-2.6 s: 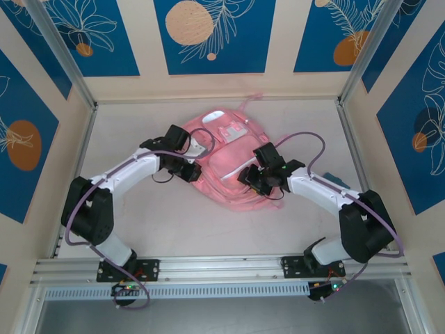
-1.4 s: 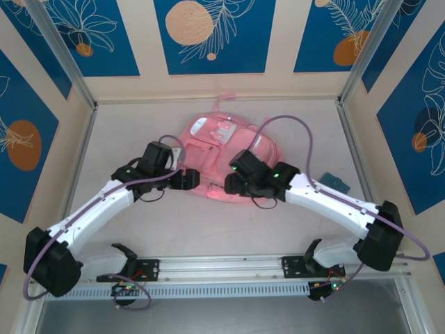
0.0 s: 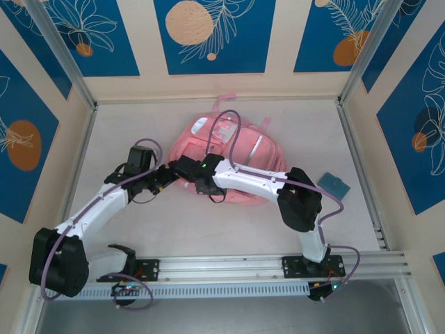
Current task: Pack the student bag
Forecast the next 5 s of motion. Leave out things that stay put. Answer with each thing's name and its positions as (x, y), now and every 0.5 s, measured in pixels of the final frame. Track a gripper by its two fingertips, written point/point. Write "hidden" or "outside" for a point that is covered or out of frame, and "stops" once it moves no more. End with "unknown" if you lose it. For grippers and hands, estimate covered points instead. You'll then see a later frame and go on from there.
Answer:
robot's left gripper: (168, 183)/(184, 172) (180, 178)/(189, 168) (187, 173)/(190, 170) (191, 172)/(192, 171) (174, 168)/(182, 162) (169, 176)/(179, 166) (182, 168)/(186, 164) (187, 164)/(187, 164) (188, 162)/(188, 162) (206, 173)/(206, 173) (213, 179)/(213, 179)
robot's right gripper: (214, 185)/(217, 186) (213, 185)/(214, 185) (213, 187)/(214, 187) (234, 197)/(234, 197) (225, 197)/(225, 197) (195, 187)/(196, 187) (195, 188)/(196, 188) (217, 201)/(218, 201) (221, 204)/(228, 203) (243, 192)/(252, 193) (238, 195)/(253, 194)

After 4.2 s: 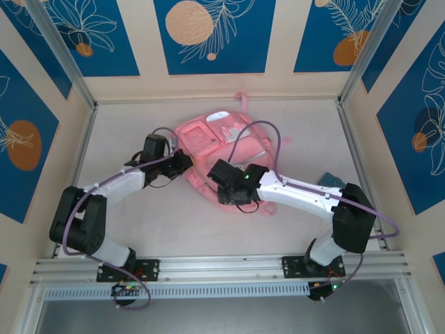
pink backpack: (226, 160) (231, 158) (235, 156) stops
robot's left gripper: (194, 164)/(194, 164) (212, 177)/(212, 177) stops
robot's right gripper: (225, 196)/(233, 196) (251, 188)/(262, 188) (228, 196)/(242, 195) (233, 193)/(239, 193) (232, 194)/(238, 194) (236, 198)/(237, 198) (249, 202)/(249, 202) (246, 203)/(255, 203) (221, 197)/(233, 198) (227, 196)/(235, 198) (230, 197)/(235, 198)

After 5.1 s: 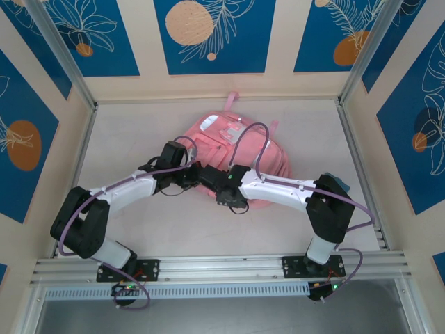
pink backpack: (235, 157) (235, 157) (233, 158) (224, 158) (214, 157) stops
robot's left gripper: (210, 179)/(210, 179) (210, 179)/(210, 179) (208, 180)/(208, 180) (180, 174)/(189, 169) (185, 182)/(192, 174) (191, 177)/(192, 177) stops
robot's right gripper: (230, 197)/(235, 198) (236, 199)/(237, 199) (255, 204)/(256, 204) (226, 201)/(227, 201) (198, 192)/(198, 192) (203, 194)/(203, 194) (243, 193)/(243, 193) (202, 198)/(213, 194) (201, 196)/(206, 195) (198, 194)/(198, 194) (215, 196)/(216, 196)

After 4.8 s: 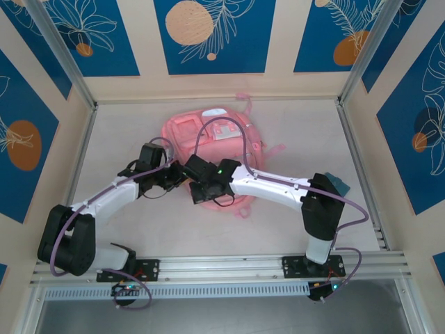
pink backpack: (213, 157) (209, 157) (205, 157) (203, 156) (203, 156) (203, 156) (203, 156) (198, 154) (196, 155) stops
robot's left gripper: (190, 177)/(191, 176) (190, 177)/(190, 177) (165, 178)/(176, 170) (163, 185)/(173, 176) (170, 180)/(175, 174) (172, 178)/(172, 178) (172, 177)/(172, 177) (165, 181)/(174, 172) (172, 182)/(176, 178) (173, 182)/(173, 182) (174, 186)/(174, 186)
robot's right gripper: (201, 194)/(202, 193) (235, 193)/(236, 193) (210, 185)/(210, 185) (187, 186)/(187, 186) (186, 187)/(187, 187) (215, 190)/(216, 190) (230, 180)/(230, 179) (208, 180)/(209, 180) (196, 181)/(196, 181) (209, 177)/(210, 177) (226, 166)/(227, 166)

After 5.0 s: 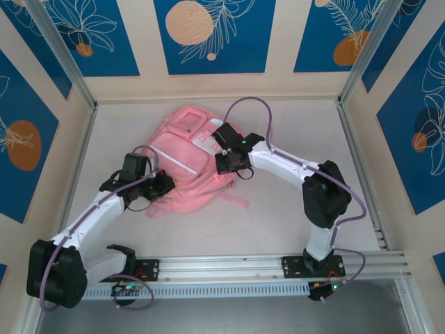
robot's left gripper: (174, 186)/(174, 186) (167, 180)/(177, 176) (161, 167)/(176, 162) (175, 158)/(183, 154) (176, 157)/(184, 154) (180, 157)/(186, 154) (186, 155)/(190, 153) (198, 155)/(198, 155) (198, 155)/(199, 155) (191, 153)/(201, 149) (187, 186)/(202, 183)
robot's right gripper: (226, 166)/(226, 166) (223, 157)/(238, 154) (200, 170)/(218, 166) (194, 174)/(210, 169) (197, 188)/(209, 182) (202, 184)/(209, 181) (204, 180)/(205, 180) (206, 184)/(206, 184) (197, 189)/(197, 189) (211, 184)/(224, 183) (228, 174)/(246, 177)

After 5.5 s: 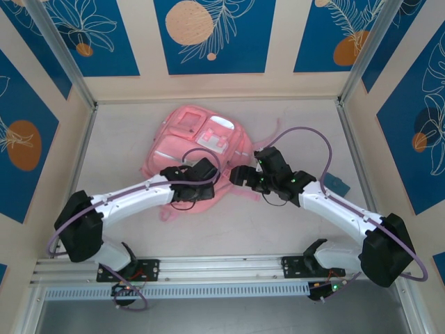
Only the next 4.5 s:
pink backpack: (197, 157) (197, 157) (197, 157) (199, 158) (200, 161) (204, 162) (212, 165) (217, 167) stops
robot's left gripper: (194, 193)/(208, 191) (198, 186)/(212, 184) (198, 188)/(202, 187) (203, 188)/(203, 188) (216, 188)/(216, 188) (211, 189)/(211, 189) (207, 192)/(207, 192) (232, 194)/(232, 194) (233, 193)/(233, 193) (213, 199)/(213, 199)
robot's right gripper: (233, 176)/(251, 181) (234, 177)/(252, 183) (235, 178)/(253, 184) (233, 177)/(249, 184) (220, 170)/(230, 178) (220, 172)/(223, 173) (240, 160)/(252, 169) (251, 176)/(261, 188) (248, 179)/(250, 182) (252, 179)/(254, 181)

